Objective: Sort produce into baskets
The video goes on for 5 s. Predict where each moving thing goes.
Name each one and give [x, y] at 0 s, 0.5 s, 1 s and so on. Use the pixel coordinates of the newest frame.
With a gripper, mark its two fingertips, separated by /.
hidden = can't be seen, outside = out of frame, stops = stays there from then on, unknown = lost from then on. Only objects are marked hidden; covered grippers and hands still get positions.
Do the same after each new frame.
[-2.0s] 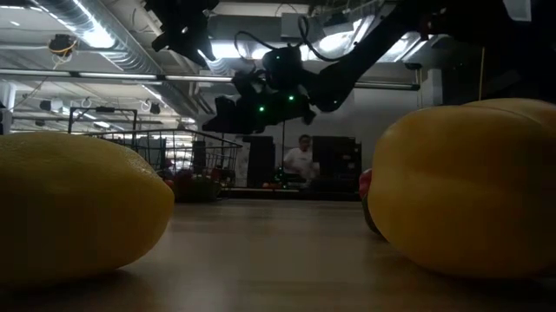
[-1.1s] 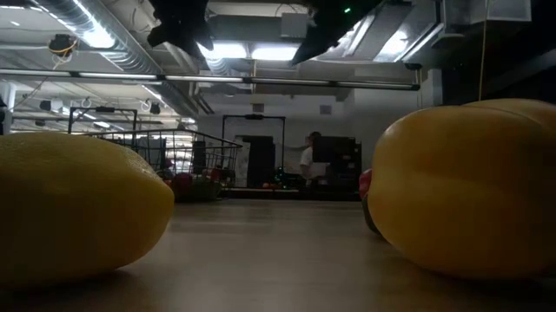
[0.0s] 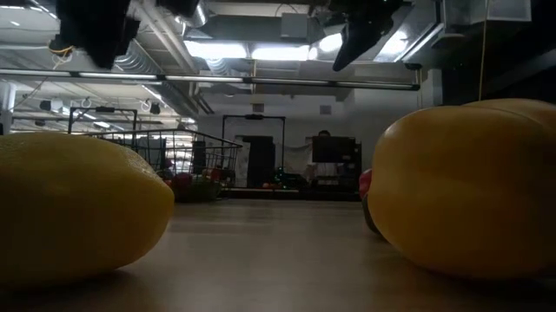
yellow lemon: [42, 210] [42, 210] [42, 210] [42, 210] [88, 204] [146, 197] [205, 190] [284, 160] [368, 125] [388, 110] [386, 96]
yellow bell pepper: [476, 188] [476, 188] [476, 188] [476, 188] [476, 188] [476, 188] [476, 188] [486, 188] [500, 188] stops
robot's left gripper: [105, 68]/[112, 33] [38, 144]/[47, 114] [91, 95]/[116, 1] [104, 148]/[132, 82] [59, 222]/[72, 154] [87, 252]/[106, 174] [176, 225]/[220, 156] [295, 152]/[342, 60] [375, 133]/[399, 79] [384, 121]/[397, 88] [374, 103]/[389, 82]
robot's right gripper: [339, 66]/[337, 67] [339, 66]/[337, 67] [339, 66]/[337, 67] [341, 67]/[340, 68] [342, 68]/[340, 69] [344, 68]/[342, 69] [377, 31]/[375, 35] [393, 64]/[390, 70] [387, 74]/[384, 82] [389, 74]/[386, 83] [382, 47]/[379, 54]

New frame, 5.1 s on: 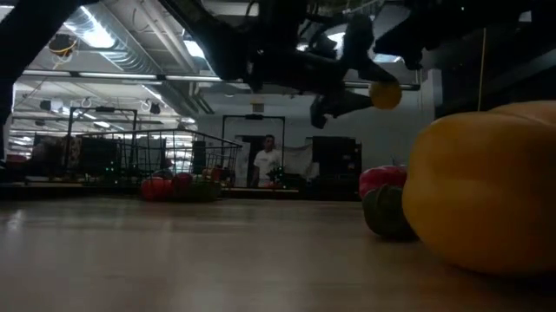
yellow lemon: [385, 93] [435, 99] [430, 132] [409, 156] hidden hidden hidden hidden hidden hidden hidden
robot's left gripper: [378, 99]/[393, 79] [427, 101]/[445, 84] [424, 127]/[442, 112] [420, 136]/[443, 116] [424, 133]/[448, 114] [422, 95]/[447, 78] [400, 79]/[422, 66] [358, 66]/[373, 58] [324, 93]/[339, 84] [330, 91]/[344, 83] [332, 90]/[346, 82]
robot's right gripper: [379, 39]/[376, 46] [376, 30]/[373, 38] [375, 27]/[372, 35] [375, 27]/[372, 35] [376, 27]/[373, 35] [437, 9]/[430, 21] outside/[464, 10] [471, 9]/[460, 26] [526, 42]/[512, 59] outside outside

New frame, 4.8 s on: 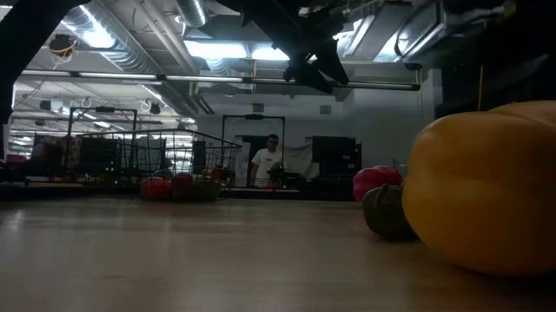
robot's left gripper: [332, 90]/[346, 82] [332, 91]/[345, 83] [331, 92]/[345, 83] [334, 90]/[348, 81] [335, 89]/[349, 80] [335, 89]/[349, 80] [335, 88]/[349, 79] [313, 45]/[324, 31] [283, 12]/outside [290, 40]/[299, 19] [298, 26]/[304, 2]
robot's right gripper: outside outside outside outside outside outside outside [495, 143]/[498, 152] [406, 91]/[411, 101] [429, 112]/[435, 117] [434, 116]/[437, 117]

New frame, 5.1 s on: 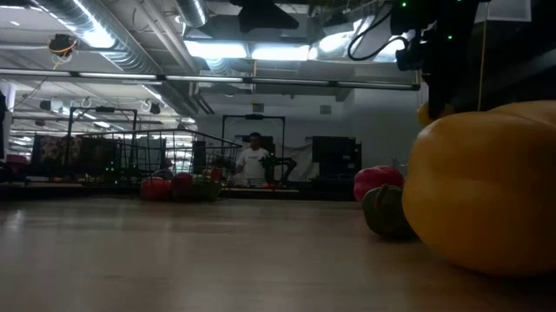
dark green cucumber: [398, 211] [398, 211] [398, 211] [398, 211] [398, 211] [398, 211] [398, 211] [398, 211] [398, 211] [397, 210] [390, 203]
robot's left gripper: [298, 25]/[305, 0] [298, 24]/outside [298, 24]/outside [298, 25]/[304, 1] [298, 25]/[304, 1] [298, 25]/[304, 1] [298, 25]/[304, 1] [298, 25]/[304, 1] [297, 25]/outside [297, 25]/[303, 0] [285, 15]/outside
robot's right gripper: [434, 116]/[437, 117] [441, 126]/[444, 124] [440, 126]/[443, 125] [433, 122]/[436, 126] [406, 113]/[411, 122] [411, 98]/[411, 116] [448, 78]/[424, 98] [443, 107]/[400, 119] [449, 168]/[396, 171] [443, 205]/[391, 200] [433, 210]/[404, 208]

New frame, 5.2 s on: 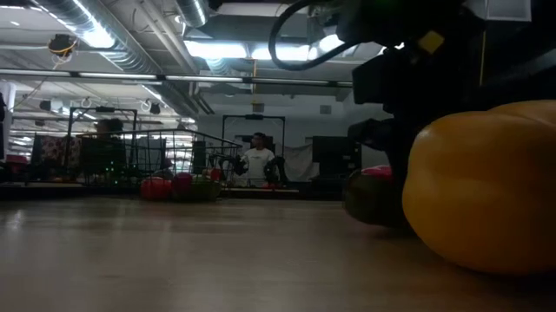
dark green cucumber: [387, 200] [348, 184] [307, 155] [264, 117] [236, 90] [230, 81] [223, 73] [219, 71] [218, 80] [210, 90] [196, 115]
robot's left gripper: outside [197, 33]/[201, 9] [180, 38]/[185, 11] [193, 69]/[200, 54] [210, 72]/[217, 57] [210, 73]/[217, 59] [210, 72]/[216, 60] [212, 69]/[215, 62] [216, 77]/[219, 73] [210, 93]/[214, 93] [189, 108]/[195, 111]
robot's right gripper: [426, 208]/[407, 207] [396, 198]/[383, 195] [311, 149]/[307, 149] [259, 102]/[260, 105] [258, 101]/[260, 104] [243, 81]/[244, 85] [236, 70]/[238, 75] [234, 69]/[237, 74] [235, 72]/[243, 83] [273, 119]/[281, 119] [297, 133]/[298, 137]

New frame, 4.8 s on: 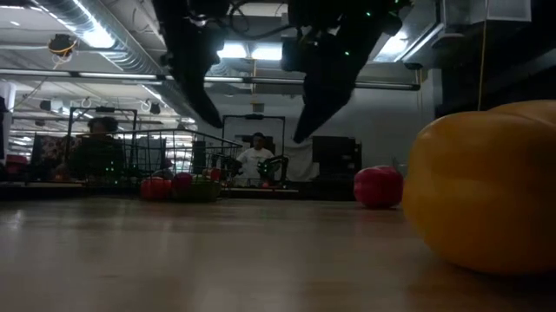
dark green cucumber: [198, 99] [193, 139] [193, 157] [193, 167] [193, 171] [193, 174] [188, 178] [182, 182] stops
robot's left gripper: [197, 101]/[203, 103] [188, 130]/[194, 132] [185, 158]/[191, 161] [185, 157]/[190, 161] [191, 156]/[197, 160] [191, 155]/[198, 159] [188, 155]/[200, 161] [193, 149]/[203, 154] [214, 128]/[224, 131] [249, 116]/[258, 110] [303, 70]/[314, 49]
robot's right gripper: [296, 134]/[298, 136] [296, 132]/[296, 136] [295, 132]/[296, 135] [293, 131]/[294, 134] [293, 131]/[294, 134] [293, 131]/[294, 134] [293, 131]/[294, 134] [298, 130]/[298, 134] [345, 93]/[344, 93] [397, 61]/[393, 67] [470, 66]/[440, 89]

